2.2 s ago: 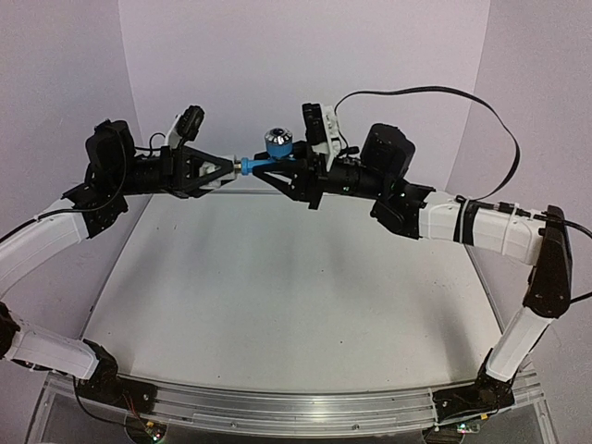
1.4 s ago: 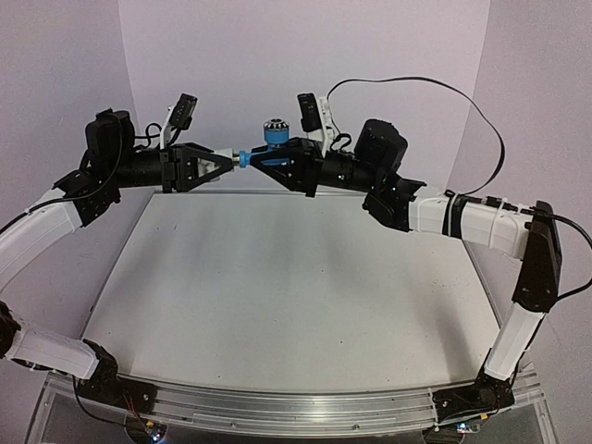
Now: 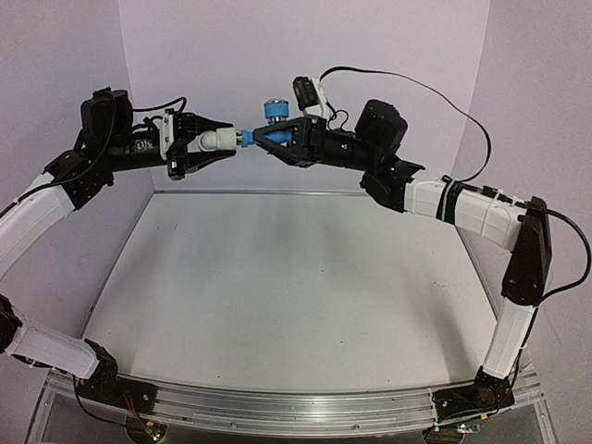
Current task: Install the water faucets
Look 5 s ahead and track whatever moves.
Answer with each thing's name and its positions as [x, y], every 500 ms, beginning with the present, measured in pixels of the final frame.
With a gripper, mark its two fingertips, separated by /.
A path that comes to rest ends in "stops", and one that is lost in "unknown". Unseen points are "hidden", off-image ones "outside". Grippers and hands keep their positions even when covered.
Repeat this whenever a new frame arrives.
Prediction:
blue faucet: [273, 129] [266, 131] [261, 139] [267, 156] [283, 163] [284, 148] [290, 173] [297, 207] stops
white pipe elbow fitting: [217, 140] [213, 143] [210, 150] [218, 164] [237, 170] [240, 161] [243, 183] [248, 207] [249, 210] [247, 210] [244, 213]
robot's left gripper: [239, 134]/[240, 155] [234, 136]/[234, 157] [226, 140]/[224, 157] [235, 158]/[233, 175] [248, 155]/[251, 176] [237, 145]/[247, 155] [258, 186]/[260, 173] [262, 213]/[264, 196] [262, 215]/[264, 197] [259, 214]/[262, 196] [257, 218]/[260, 203]
robot's right gripper: [251, 138]/[250, 141] [244, 140]/[243, 146] [235, 142]/[235, 151] [246, 155]/[248, 179] [296, 172]/[298, 209] [333, 189]/[344, 178] [327, 226]/[339, 175] [319, 234]/[325, 187] [300, 240]/[302, 204] [289, 219]/[292, 202] [287, 224]/[289, 203]

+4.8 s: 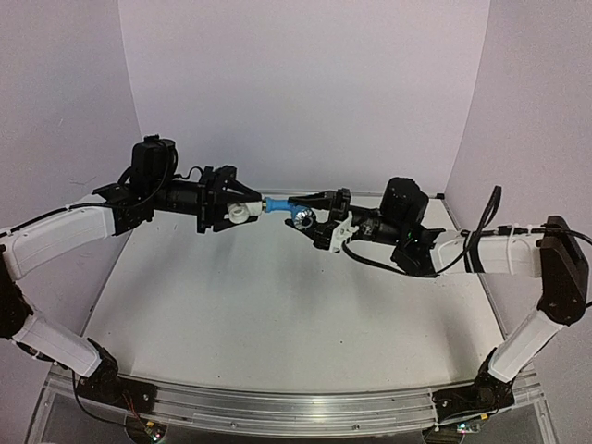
blue faucet: [294, 210] [296, 207] [297, 192] [297, 185] [298, 183] [296, 181] [289, 177] [297, 199] [300, 244] stops
white pipe elbow fitting: [244, 211] [243, 212] [243, 200] [245, 191] [249, 183] [250, 182] [247, 185] [251, 208] [253, 241] stops
robot's left gripper: [257, 215]/[259, 198] [258, 212]/[260, 202] [261, 199]/[259, 210] [260, 179]/[258, 201] [264, 172]/[261, 190] [255, 165]/[255, 183] [253, 174]/[259, 188] [265, 209]/[268, 203] [264, 246]/[268, 230] stops
robot's right gripper: [287, 221]/[290, 201] [287, 220]/[288, 200] [284, 193]/[286, 185] [281, 169]/[283, 179] [285, 171]/[286, 187] [295, 166]/[301, 201] [378, 157]/[393, 172] [363, 214]/[388, 188] [342, 257]/[351, 206] [310, 276]/[312, 231] [295, 257]/[298, 236]

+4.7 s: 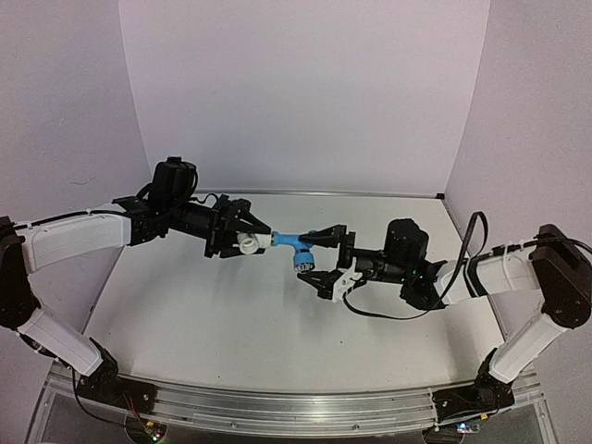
blue faucet: [299, 248] [298, 246] [297, 241] [297, 225] [296, 204] [285, 192] [273, 185] [267, 176] [265, 185] [275, 224] [277, 246]
white pipe elbow fitting: [253, 241] [251, 242] [248, 238] [248, 223] [245, 201] [232, 189] [221, 186] [217, 185] [217, 196] [226, 225] [228, 240]
robot's left gripper: [264, 247]/[268, 231] [262, 247]/[266, 231] [262, 247]/[265, 233] [264, 223]/[265, 219] [262, 199]/[258, 215] [248, 175]/[245, 195] [234, 175]/[231, 194] [230, 169]/[231, 191] [226, 180]/[230, 185] [240, 236]/[243, 222] [242, 246]/[245, 228]
robot's right gripper: [300, 273]/[301, 237] [294, 249]/[297, 235] [293, 249]/[295, 237] [293, 233]/[295, 221] [289, 219]/[291, 209] [277, 197]/[278, 191] [263, 198]/[265, 195] [280, 209]/[296, 195] [312, 222]/[330, 178] [310, 276]/[313, 223] [290, 270]/[292, 235]

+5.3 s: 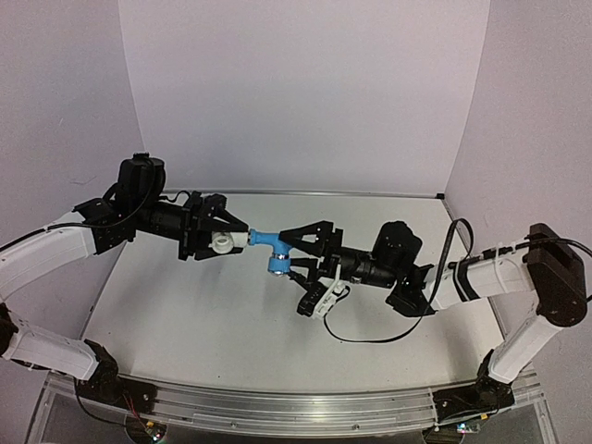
blue faucet: [277, 248] [278, 252] [281, 252] [288, 247] [292, 232] [289, 217] [286, 203] [290, 218] [287, 208] [285, 217] [297, 237]
white pipe elbow fitting: [228, 241] [228, 243] [231, 242] [238, 237] [242, 226] [237, 217] [232, 210] [243, 219] [248, 208] [247, 214] [255, 230]
robot's left gripper: [242, 247]/[245, 229] [243, 249]/[246, 232] [244, 252]/[247, 235] [257, 244]/[260, 234] [259, 227]/[259, 234] [258, 209]/[254, 231] [250, 198]/[247, 216] [256, 204]/[254, 226] [251, 197]/[259, 207] [254, 214]/[260, 201] [266, 238]/[271, 222]
robot's right gripper: [278, 263]/[281, 235] [271, 255]/[274, 242] [272, 257]/[275, 243] [281, 256]/[283, 240] [283, 244]/[286, 230] [282, 230]/[283, 222] [278, 212]/[278, 212] [281, 193]/[297, 194] [312, 228]/[335, 206] [321, 267]/[331, 221] [310, 264]/[315, 219]

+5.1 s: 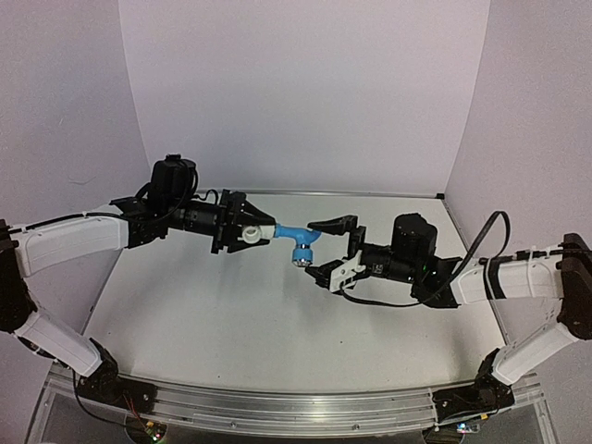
blue faucet: [300, 241] [304, 240] [304, 239] [303, 243] [302, 241] [301, 234] [300, 234] [298, 233] [291, 254] [307, 273] [311, 275]
white pipe elbow fitting: [257, 233] [259, 232] [259, 232] [258, 238] [256, 238] [252, 233] [250, 231] [247, 232] [253, 257] [276, 274] [280, 278]
robot's left gripper: [269, 239]/[273, 222] [272, 239]/[276, 222] [271, 236]/[275, 220] [271, 244]/[275, 228] [271, 246]/[275, 234] [265, 233]/[265, 234] [265, 229]/[261, 241] [262, 229]/[260, 240] [263, 257]/[269, 254] [284, 277]/[289, 268] [288, 281]/[292, 271]
robot's right gripper: [307, 268]/[310, 225] [293, 261]/[300, 225] [293, 254]/[297, 235] [292, 262]/[296, 241] [293, 258]/[297, 238] [287, 232]/[291, 217] [287, 224]/[289, 216] [300, 227]/[311, 209] [331, 226]/[345, 205] [349, 230]/[363, 210] [348, 232]/[363, 214]

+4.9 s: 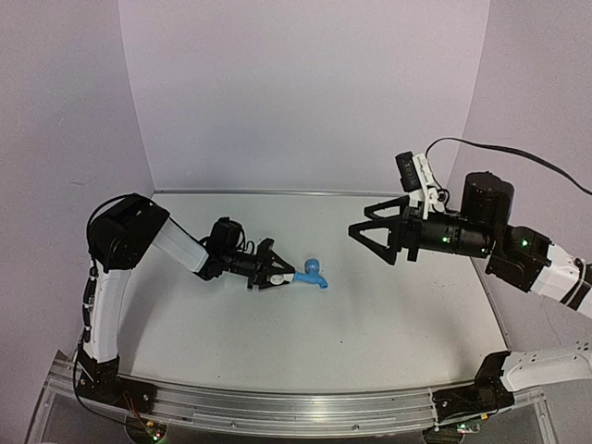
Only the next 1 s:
blue faucet: [312, 275] [302, 277] [262, 278]
white pipe elbow fitting: [281, 277] [270, 283] [228, 277]
robot's left gripper: [289, 280]/[293, 270] [276, 286]/[286, 268] [225, 274]/[250, 265]
robot's right gripper: [350, 230]/[365, 213] [345, 234]/[360, 217] [352, 229]/[378, 217]

